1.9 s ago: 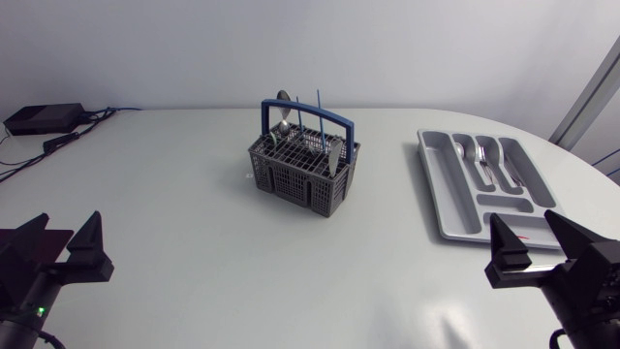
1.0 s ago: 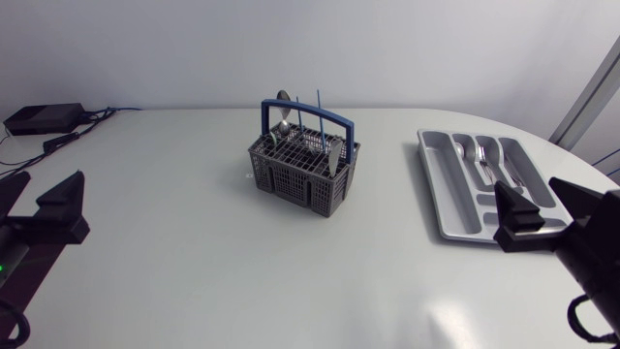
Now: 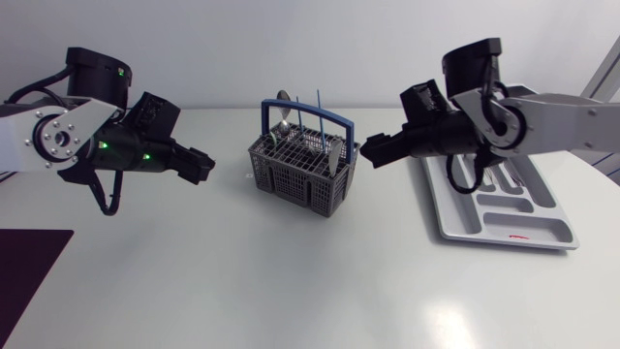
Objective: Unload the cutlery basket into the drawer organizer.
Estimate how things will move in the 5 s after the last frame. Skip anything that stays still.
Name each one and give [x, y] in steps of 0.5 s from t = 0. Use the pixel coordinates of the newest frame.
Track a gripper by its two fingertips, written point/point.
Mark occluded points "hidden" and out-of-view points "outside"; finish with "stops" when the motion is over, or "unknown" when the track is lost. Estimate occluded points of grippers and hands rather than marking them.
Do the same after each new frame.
grey cutlery basket with blue handle: [304, 167] [304, 167] [302, 199] [305, 208] [310, 209] [316, 203] [311, 193] stops
steel table knife: [333, 171] [332, 172] [338, 213] [343, 225] [352, 226] [371, 213] [368, 191] stops
green plastic spoon: [275, 151] [275, 151] [272, 179] [274, 188] [278, 191] stops
robot's left gripper: [190, 159]/[218, 173] [190, 155]/[216, 169] [191, 154]/[217, 168] [220, 178]/[241, 191] [239, 187]/[258, 203] [241, 193]/[260, 213] [236, 191]/[255, 211] [212, 176]/[234, 200] [223, 177]/[245, 204] stops
robot's right gripper: [359, 153]/[391, 143] [334, 142]/[346, 138] [343, 175]/[348, 171] [366, 163]/[396, 141] [381, 226]/[412, 206] [370, 211]/[399, 197] [372, 191]/[403, 178] [392, 207]/[429, 189] [360, 207]/[395, 187] [376, 196]/[407, 184] [364, 176]/[397, 163]

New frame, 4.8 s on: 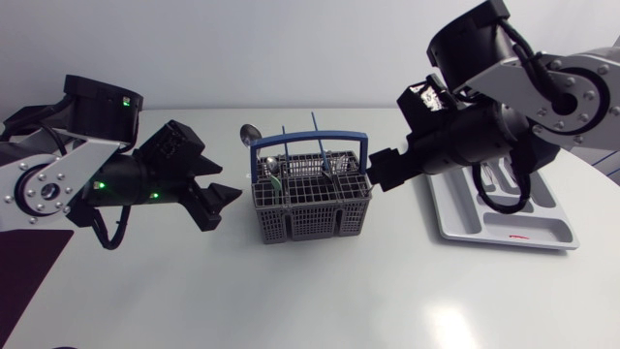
robot's left gripper: [223, 177]/[244, 204] [223, 177]/[244, 204] [226, 178]/[246, 206] [227, 179]/[248, 207] [226, 181]/[248, 210] [226, 184]/[247, 213] [230, 185]/[251, 215] [241, 175]/[262, 207] [243, 174]/[264, 208] [246, 174]/[268, 209] [250, 178]/[271, 212]
robot's right gripper: [370, 178]/[403, 165] [376, 174]/[409, 163] [371, 178]/[403, 166] [368, 190]/[384, 183] [366, 188]/[375, 185] [367, 185]/[370, 183] [374, 180]/[377, 179] [373, 167]/[389, 160] [367, 192]/[390, 178] [371, 197]/[386, 183] [367, 194]/[370, 191]

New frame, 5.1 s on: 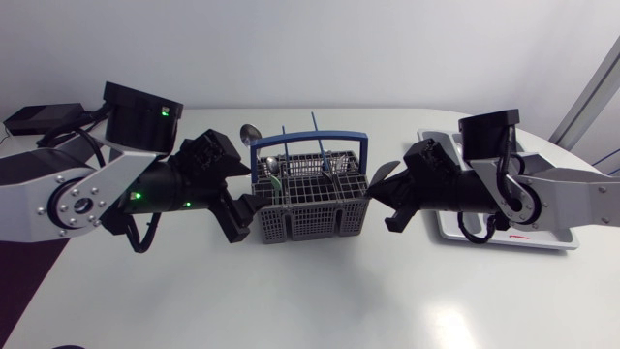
steel table knife: [371, 188] [369, 184] [371, 180] [376, 174] [381, 166] [386, 157] [392, 147] [395, 142] stops
robot's left gripper: [251, 178]/[271, 213] [254, 180]/[274, 215] [261, 186]/[281, 222] [284, 187]/[302, 224] [322, 190]/[340, 230] [332, 192]/[349, 231] [336, 192]/[352, 231] [339, 193]/[356, 232] [345, 202]/[362, 241] [346, 193]/[361, 232] [354, 202]/[363, 239]
robot's right gripper: [367, 194]/[369, 192] [366, 190]/[367, 189] [372, 183]/[372, 182] [377, 177]/[378, 177] [379, 172]/[379, 172] [383, 164]/[384, 164] [388, 152]/[389, 152] [394, 144]/[395, 144] [398, 125]/[399, 125] [392, 152]/[392, 152] [377, 160]/[378, 160]

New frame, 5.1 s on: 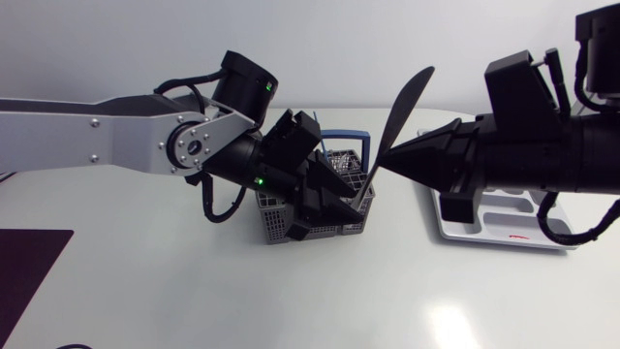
steel table knife: [391, 142] [384, 142] [379, 130] [380, 114] [384, 104] [377, 103] [371, 101] [435, 106] [506, 112] [533, 127] [554, 144]
robot's left gripper: [355, 204]/[362, 234] [361, 220]/[363, 229] [359, 215]/[359, 221] [372, 191]/[375, 196] [367, 179]/[370, 184] [367, 179]/[370, 184] [365, 179]/[369, 186] [323, 123]/[350, 146] [290, 116]/[322, 140] [282, 120]/[314, 147] [277, 128]/[309, 159]
robot's right gripper: [376, 161]/[376, 161] [372, 162]/[373, 161] [376, 167]/[388, 155] [353, 174]/[385, 150] [353, 164]/[378, 148] [359, 155]/[364, 152] [356, 156]/[357, 155] [412, 149]/[413, 148] [493, 147]/[494, 147] [543, 144]/[544, 144] [551, 165]/[552, 165]

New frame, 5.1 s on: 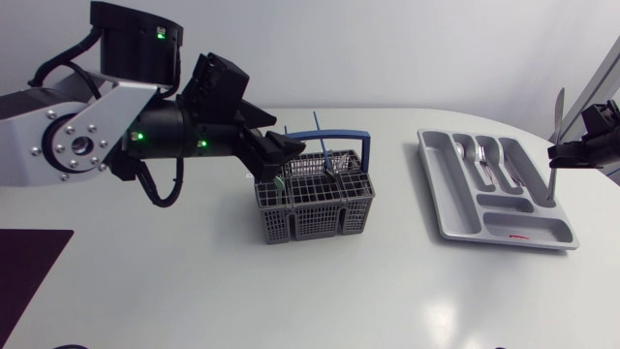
steel table knife: [556, 145] [544, 154] [529, 169] [521, 176] [519, 175] hidden hidden hidden hidden hidden hidden
green plastic spoon: [283, 194] [283, 194] [283, 194] [283, 194] [283, 194] [283, 194] [283, 194] [282, 193] [280, 187] [278, 181] [278, 172]
robot's left gripper: [277, 128]/[309, 160] [282, 134]/[315, 167] [276, 135]/[308, 170] [268, 139]/[299, 181] [264, 166]/[273, 223] [271, 169]/[262, 220] [283, 166]/[268, 203] [279, 176]/[268, 199] [281, 174]/[273, 191] [278, 161]/[270, 178] [264, 151]/[263, 155]
robot's right gripper: [549, 168]/[550, 168] [538, 176]/[538, 176] [527, 180]/[536, 180] [517, 150]/[555, 148] [462, 186]/[498, 171] [428, 214]/[460, 184] [386, 224]/[414, 184] [372, 230]/[399, 189] [367, 231]/[394, 191] [366, 233]/[395, 191] [368, 236]/[400, 191]

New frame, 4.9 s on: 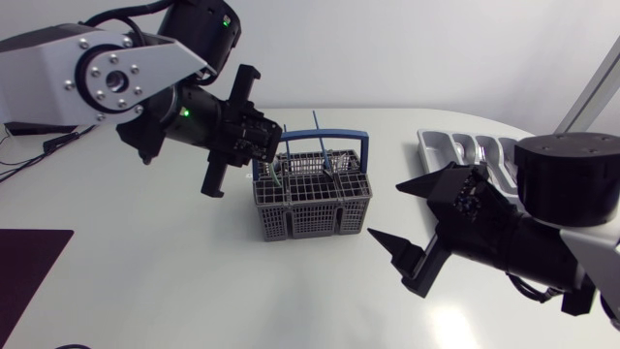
green plastic spoon: [276, 176] [294, 156] [340, 152] [375, 176] [373, 180] [375, 187] [385, 195] [430, 205] [475, 215] [512, 224] [520, 226]
robot's left gripper: [264, 152]/[263, 156] [275, 139]/[275, 144] [317, 144]/[320, 148] [346, 163]/[350, 165] [347, 170]/[350, 172] [346, 174]/[349, 176] [329, 123]/[361, 140] [319, 115]/[337, 154] [327, 160]/[318, 198] [331, 176]/[320, 199] [330, 174]/[320, 193]
robot's right gripper: [366, 234]/[397, 189] [375, 223]/[412, 177] [369, 211]/[409, 166] [359, 198]/[392, 163] [359, 195]/[378, 172] [367, 185]/[370, 182] [380, 195]/[382, 192] [448, 208]/[450, 205] [475, 235]/[477, 233] [513, 234]/[514, 231] [529, 233]/[530, 230]

